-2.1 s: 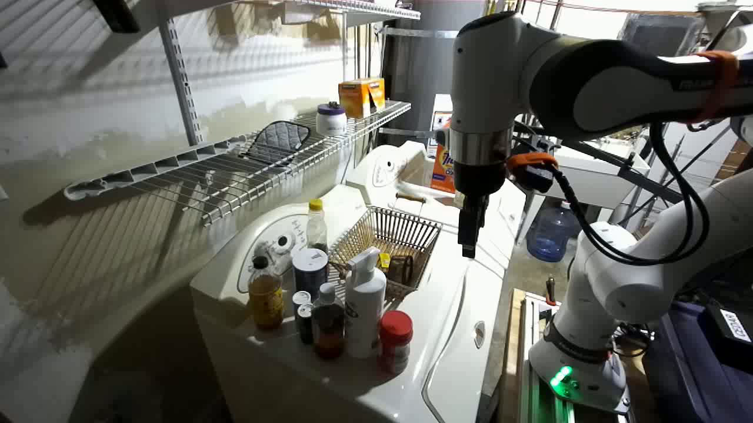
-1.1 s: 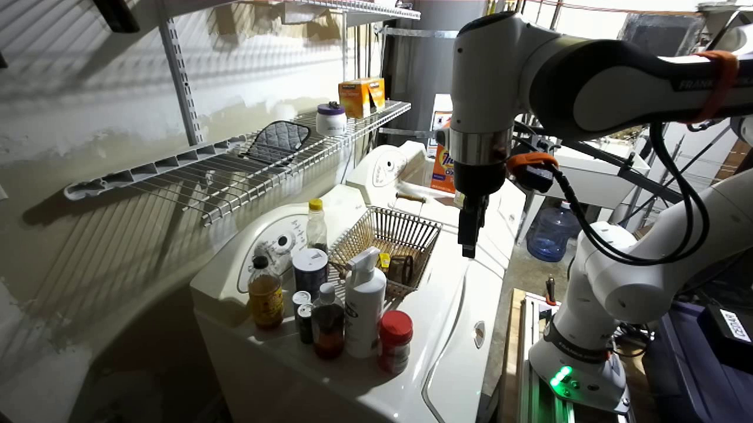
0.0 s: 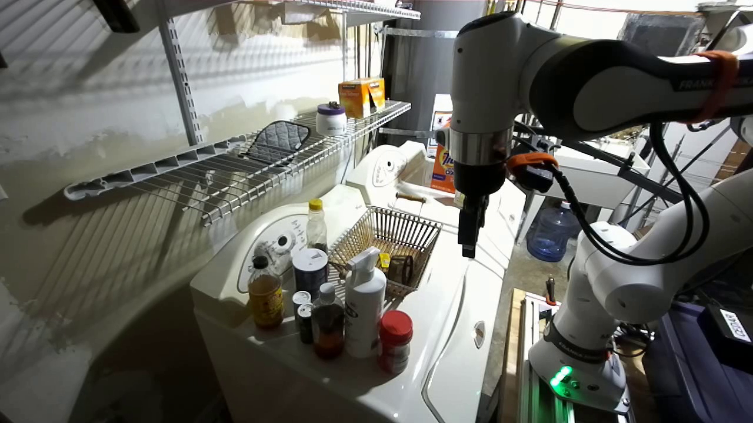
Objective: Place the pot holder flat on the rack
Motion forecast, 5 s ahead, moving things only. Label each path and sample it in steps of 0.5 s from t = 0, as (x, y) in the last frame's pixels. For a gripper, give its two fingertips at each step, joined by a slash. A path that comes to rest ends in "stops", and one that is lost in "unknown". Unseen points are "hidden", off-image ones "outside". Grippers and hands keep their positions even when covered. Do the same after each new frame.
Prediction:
gripper: (478, 226)/(468, 253) (478, 226)/(468, 253) (478, 226)/(468, 253) (478, 226)/(468, 253) (466, 221)/(456, 248) (459, 220)/(448, 245) (443, 187)/(431, 213) (396, 141)/(381, 162) (366, 129)/(348, 146) (363, 127)/(344, 143) (361, 126)/(342, 138)

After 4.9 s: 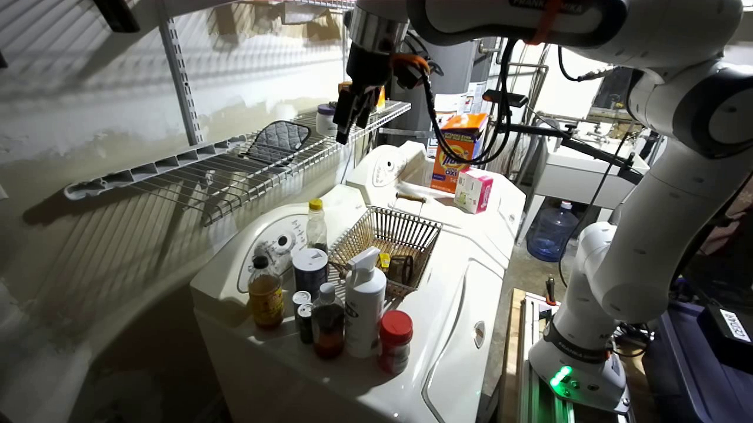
gripper: (361, 126)/(342, 141) (362, 110)/(343, 111) (349, 116)/(332, 114) (328, 110)/(309, 108) (324, 111)/(306, 111) (325, 111)/(307, 111) (327, 118)/(308, 122) (323, 126)/(304, 130) (318, 131)/(299, 135) (311, 135)/(297, 137) (303, 135)/(300, 136)

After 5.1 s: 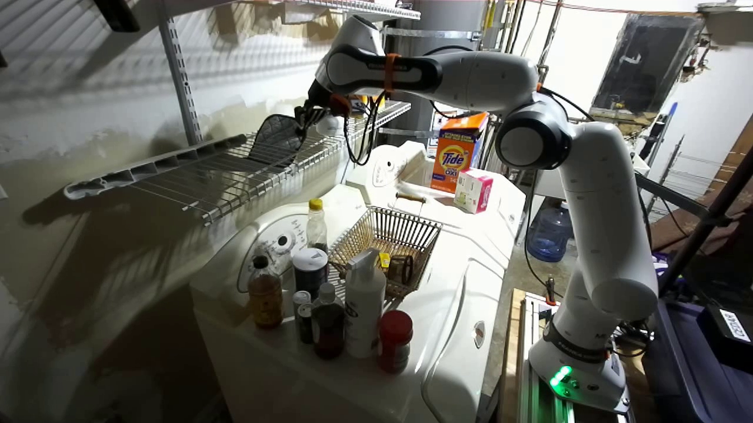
gray quilted pot holder: (275, 140) (276, 128) (270, 111) (263, 106) (267, 115) (270, 123) (273, 127) (279, 128) (284, 133) stops
gripper: (301, 134)/(299, 134) (296, 120)/(294, 120) (287, 100)/(285, 100) (284, 98)/(283, 97) (291, 112)/(289, 111) (291, 117)/(290, 116) (296, 120)/(295, 119) (305, 124)/(304, 124) (315, 128)/(310, 128) (321, 123)/(304, 123) (327, 116)/(304, 118)

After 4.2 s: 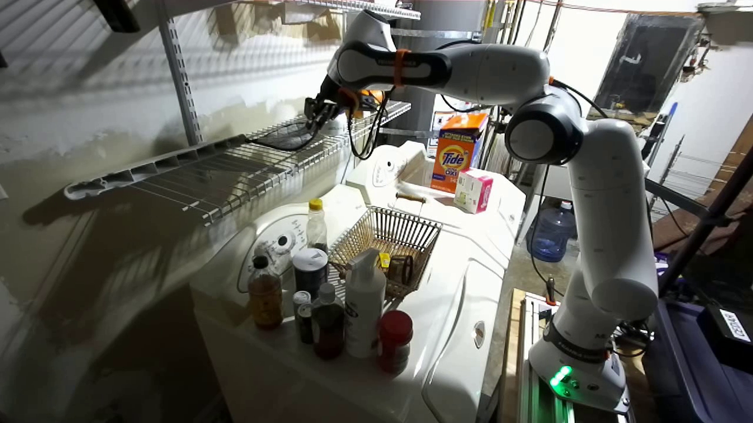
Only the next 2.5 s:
gripper: (318, 128)/(309, 128) (323, 119)/(302, 120) (331, 115)/(309, 117) (346, 111)/(327, 116) (360, 112)/(345, 118) (362, 114)/(348, 121)

